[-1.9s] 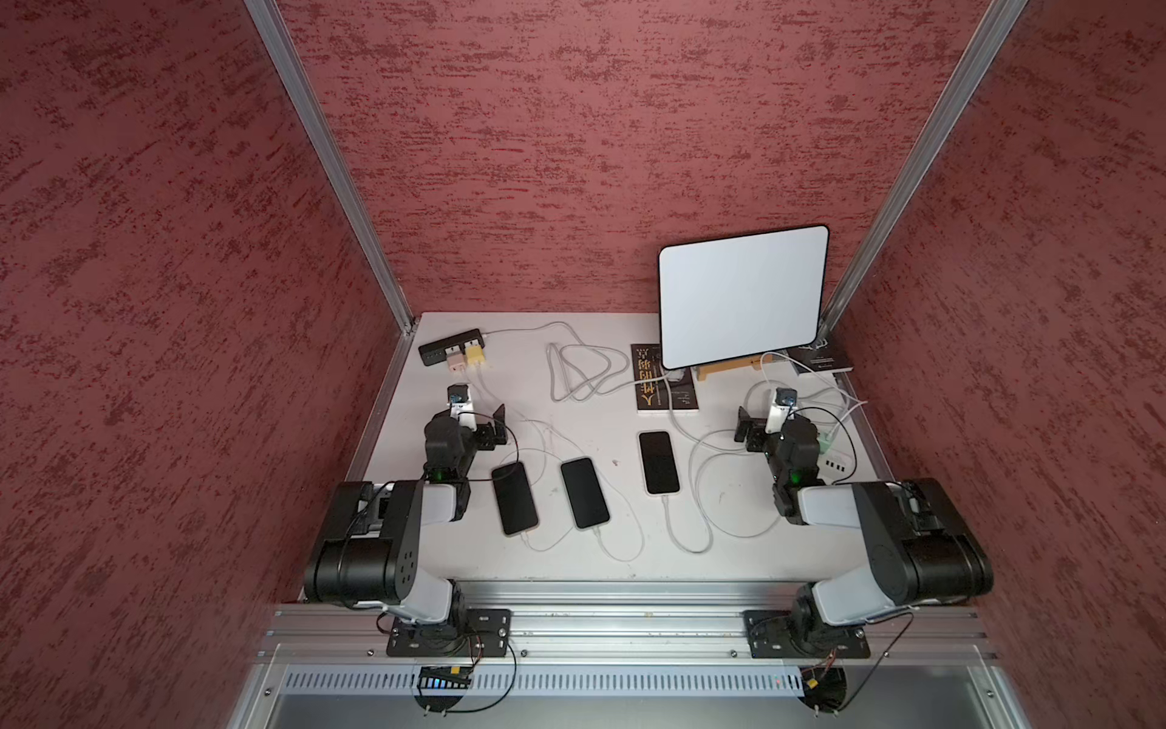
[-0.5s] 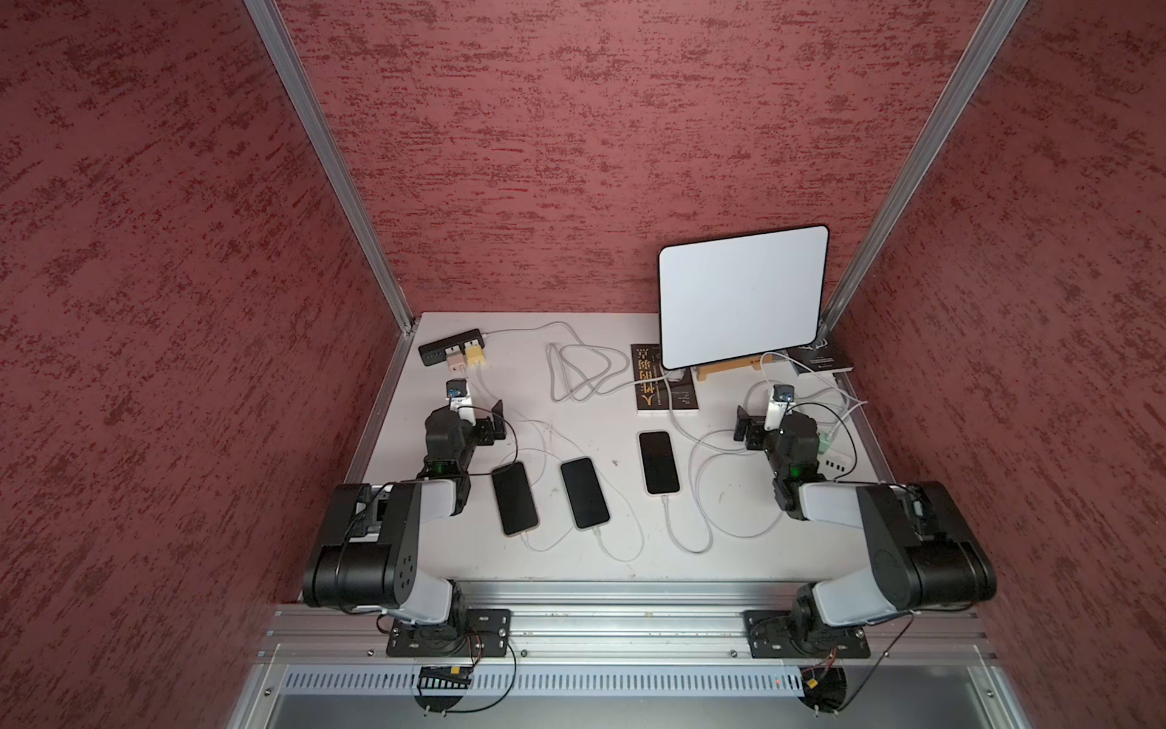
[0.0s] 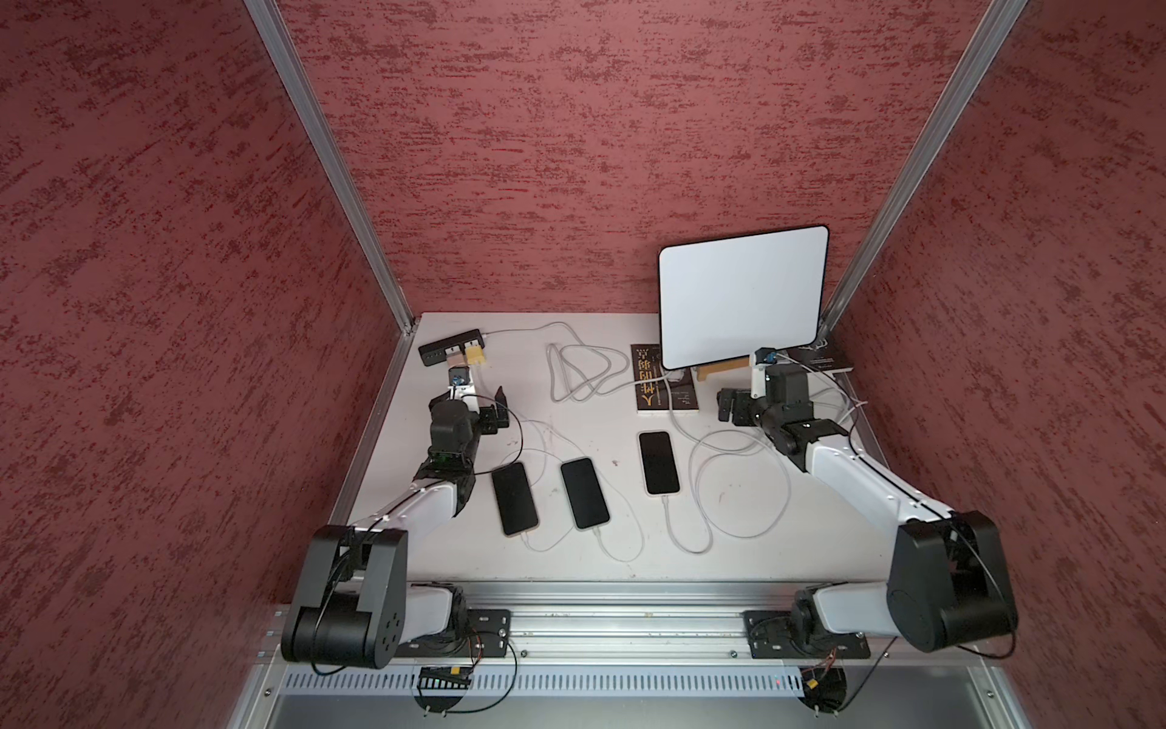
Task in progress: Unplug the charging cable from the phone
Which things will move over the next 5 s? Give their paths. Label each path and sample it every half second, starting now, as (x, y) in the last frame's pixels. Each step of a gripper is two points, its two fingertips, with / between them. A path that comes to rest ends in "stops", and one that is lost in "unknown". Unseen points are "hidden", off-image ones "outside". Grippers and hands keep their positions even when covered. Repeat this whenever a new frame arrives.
pink-edged phone: (658, 461) (658, 461) (658, 461) (658, 461) (658, 461) (656, 461) (656, 461) (660, 452) (647, 438) (630, 424) (616, 412)
robot's left gripper: (455, 390)/(500, 388) (449, 389)/(494, 379) (458, 395)/(503, 384) (457, 397)/(502, 385) (457, 397)/(502, 385) (458, 397)/(503, 385) (458, 397)/(503, 384) (457, 395)/(501, 380) (486, 378)/(526, 367) (537, 368)/(566, 370) (585, 381)/(598, 389)
robot's right gripper: (719, 395)/(761, 396) (706, 423)/(750, 427) (662, 446)/(708, 443) (640, 466)/(683, 460) (639, 474)/(681, 469) (640, 471)/(676, 468) (641, 471)/(675, 467) (646, 467)/(679, 462) (624, 436)/(655, 433) (611, 423)/(629, 424) (615, 423)/(623, 420)

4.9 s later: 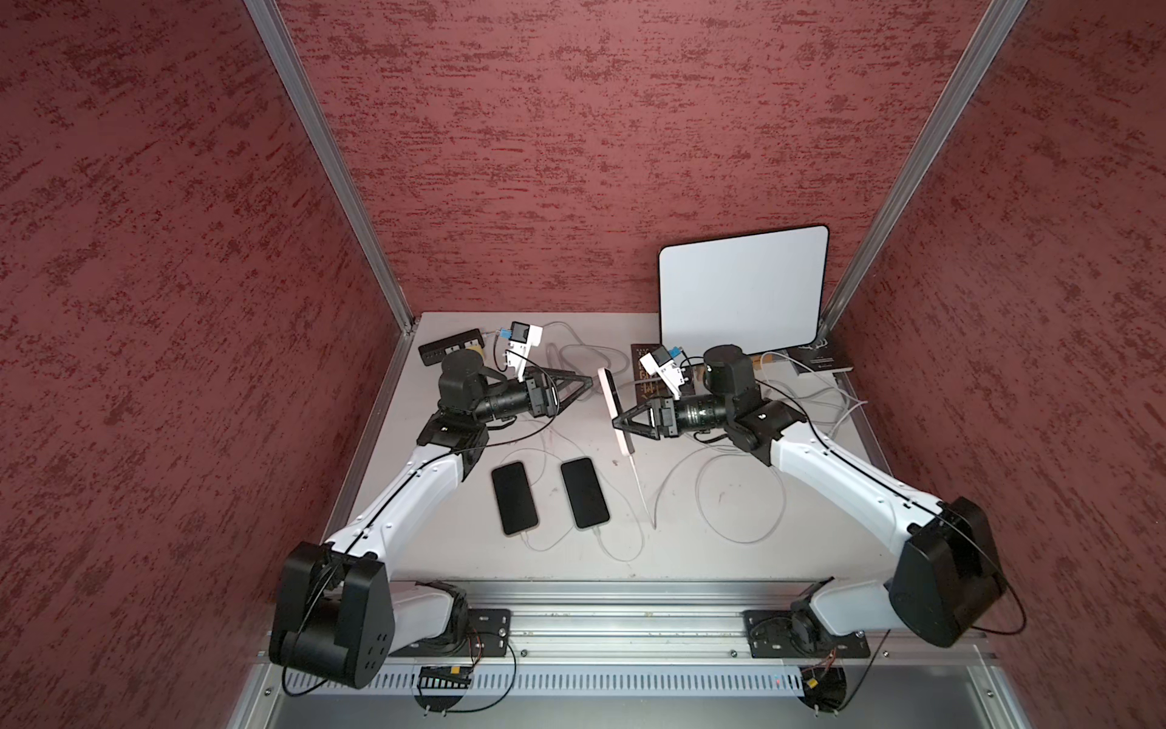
pink-edged phone: (616, 412) (619, 415) (618, 419) (617, 423) (615, 425) (609, 418) (603, 411) (598, 405) stops
robot's left gripper: (577, 376)/(592, 382) (609, 390)/(617, 403) (618, 398)/(625, 412) (623, 402)/(629, 416) (623, 405)/(628, 417) (605, 389)/(612, 398) (604, 387)/(611, 395) (603, 387)/(611, 395) (603, 386)/(611, 393) (595, 383)/(605, 389) (593, 380)/(603, 386)
robot's right gripper: (614, 422)/(623, 420) (618, 430)/(622, 425) (619, 436)/(621, 427) (617, 441)/(619, 430) (615, 443)/(618, 431) (622, 461)/(627, 442) (621, 479)/(626, 462) (617, 482)/(619, 477) stops

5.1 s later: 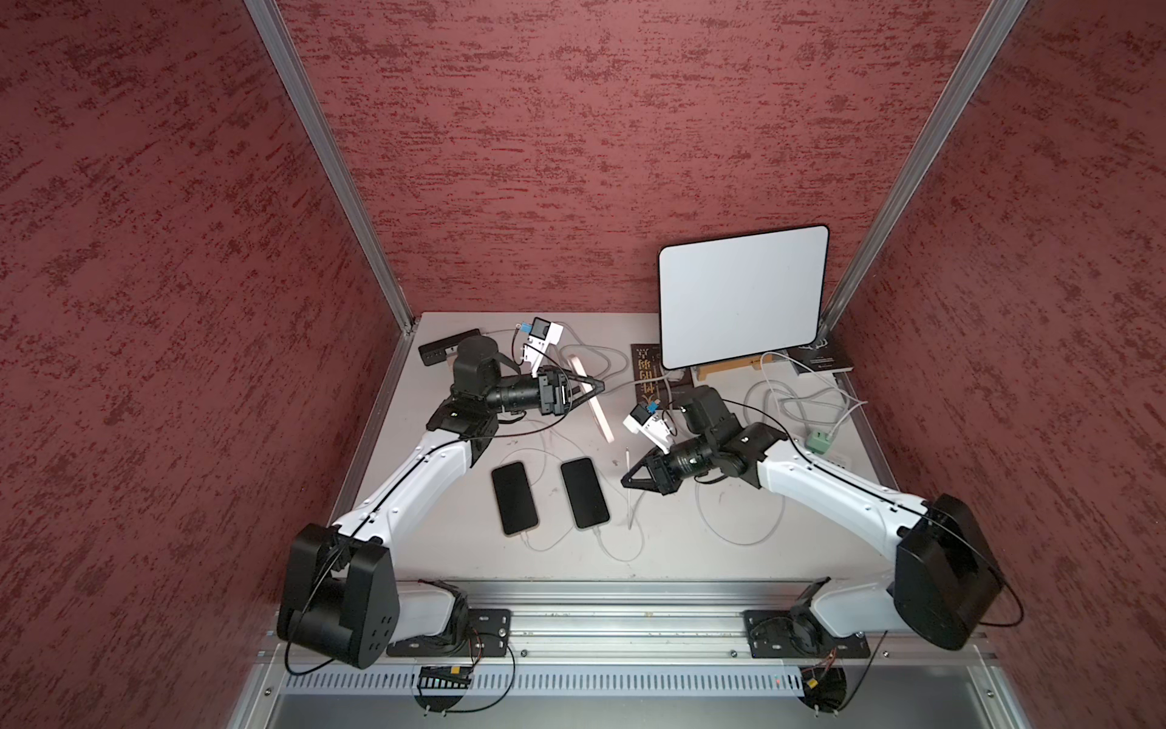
pink-edged phone: (592, 399) (596, 403) (598, 408) (604, 420) (608, 425) (609, 428) (609, 430) (610, 432) (610, 433) (618, 439) (639, 450)
robot's left gripper: (594, 381)/(603, 386) (597, 385)/(607, 391) (601, 388)/(609, 396) (612, 401)/(617, 412) (617, 407)/(622, 420) (618, 407)/(623, 420) (618, 408)/(624, 422) (619, 409)/(624, 422) (619, 409)/(624, 422) (582, 378)/(604, 387) (549, 373)/(583, 373)
robot's right gripper: (621, 485)/(623, 483) (633, 476)/(642, 473) (627, 461)/(647, 452) (627, 465)/(632, 448) (622, 462)/(623, 445) (612, 466)/(614, 450) (605, 461)/(611, 445) (605, 459)/(607, 444) (605, 459)/(606, 445) (607, 458)/(620, 447) (626, 457)/(656, 452)

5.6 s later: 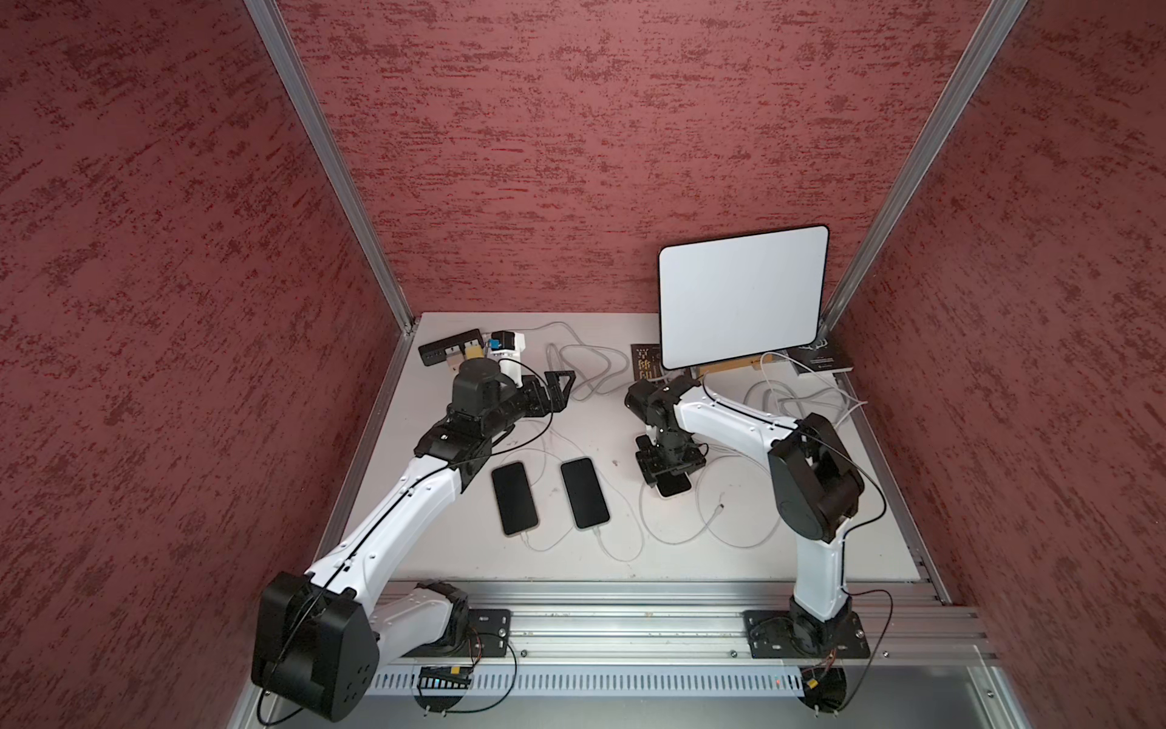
light blue-edged phone: (585, 492) (585, 492) (585, 492) (585, 492) (585, 492) (585, 492) (585, 492) (585, 492) (591, 476) (600, 456) (611, 439)
robot's left gripper: (538, 378)/(574, 375) (532, 377)/(570, 374) (523, 375)/(563, 371) (511, 375)/(551, 367) (499, 377)/(539, 365) (496, 379)/(535, 367) (494, 382)/(533, 369) (492, 382)/(531, 368) (493, 382)/(532, 368) (508, 380)/(544, 369) (537, 383)/(567, 376)
robot's right gripper: (652, 484)/(685, 473) (656, 489)/(687, 477) (653, 487)/(689, 473) (626, 483)/(664, 470) (583, 488)/(623, 477) (568, 501)/(610, 488) (567, 502)/(604, 490) (569, 502)/(602, 491) (572, 485)/(605, 472) (583, 464)/(613, 458) (595, 440)/(616, 442)

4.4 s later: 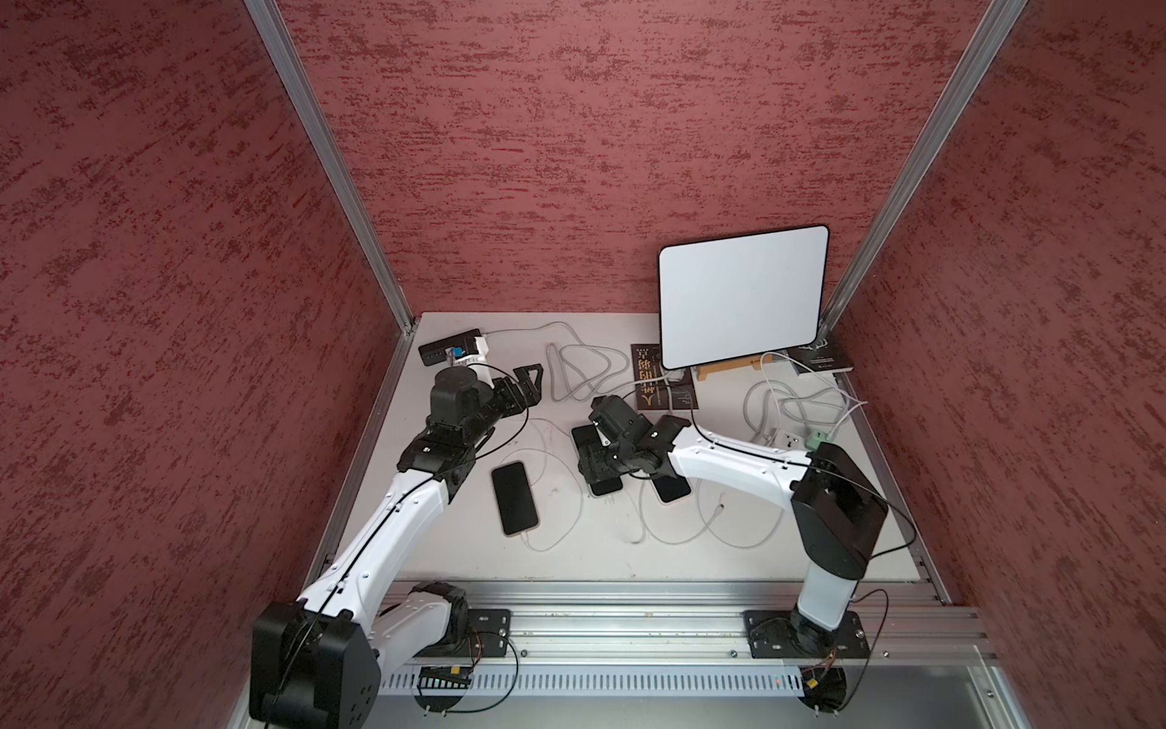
light blue-edged phone: (598, 459) (609, 442) (618, 430) (621, 426) (623, 428) (623, 428) (622, 429) (620, 429) (615, 422) (609, 413) (607, 410)
robot's left gripper: (504, 380)/(541, 368) (531, 381)/(562, 374) (566, 386)/(588, 383) (600, 396)/(613, 403) (617, 402)/(626, 414) (621, 403)/(629, 416) (622, 407)/(629, 416) (621, 407)/(628, 416) (612, 399)/(622, 406) (603, 391)/(615, 396) (600, 389)/(612, 393)
robot's right gripper: (581, 467)/(612, 458) (591, 445)/(614, 445) (610, 433)/(624, 434) (617, 430)/(623, 428) (620, 433)/(624, 429) (619, 435)/(622, 431) (618, 437)/(621, 431) (617, 440)/(622, 433) (617, 446)/(625, 438) (618, 464)/(628, 453) (617, 469)/(623, 463)

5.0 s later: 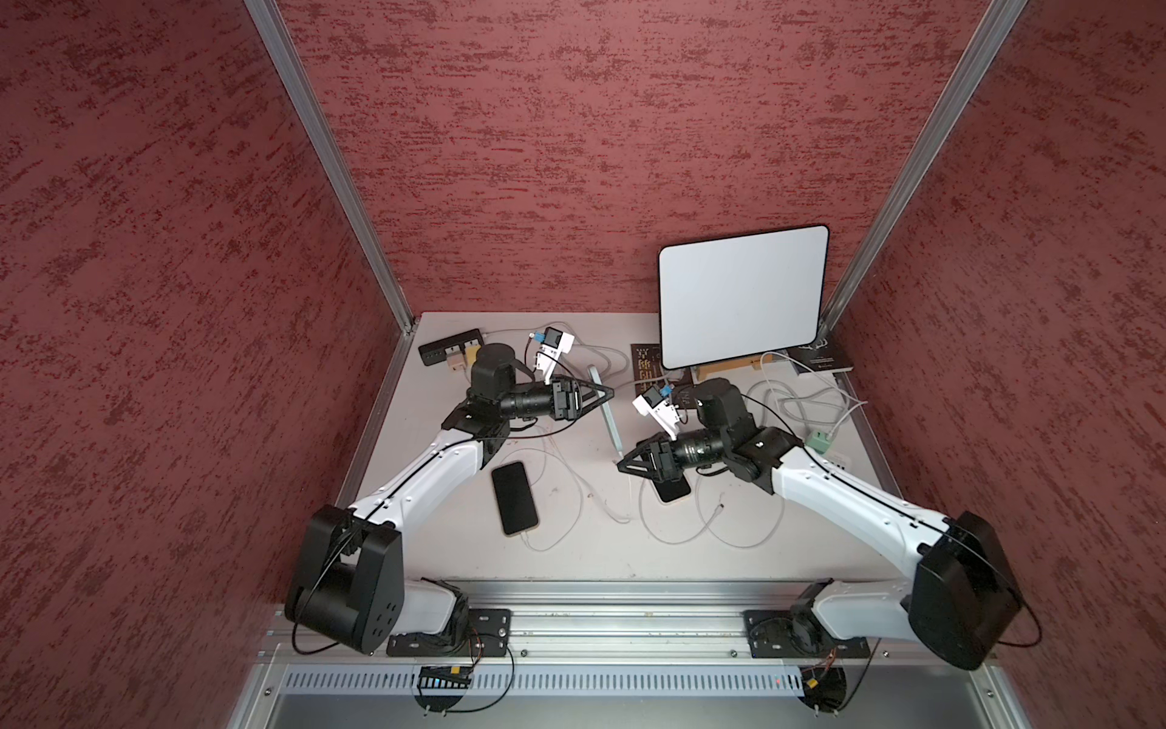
light blue-edged phone: (607, 410) (607, 410) (603, 406) (603, 405) (603, 406) (609, 414) (610, 421) (610, 421) (609, 421) (583, 431) (542, 447)
thin white charging cable: (563, 461) (563, 461) (563, 461) (573, 472) (585, 481) stops
robot's left gripper: (600, 389)/(612, 393) (600, 389)/(612, 393) (598, 387)/(610, 391) (597, 386)/(609, 390) (599, 388)/(610, 392) (606, 393)/(616, 400) (611, 398)/(620, 408) (611, 401)/(621, 410) (607, 398)/(622, 410) (584, 383)/(608, 389) (564, 378)/(595, 379)

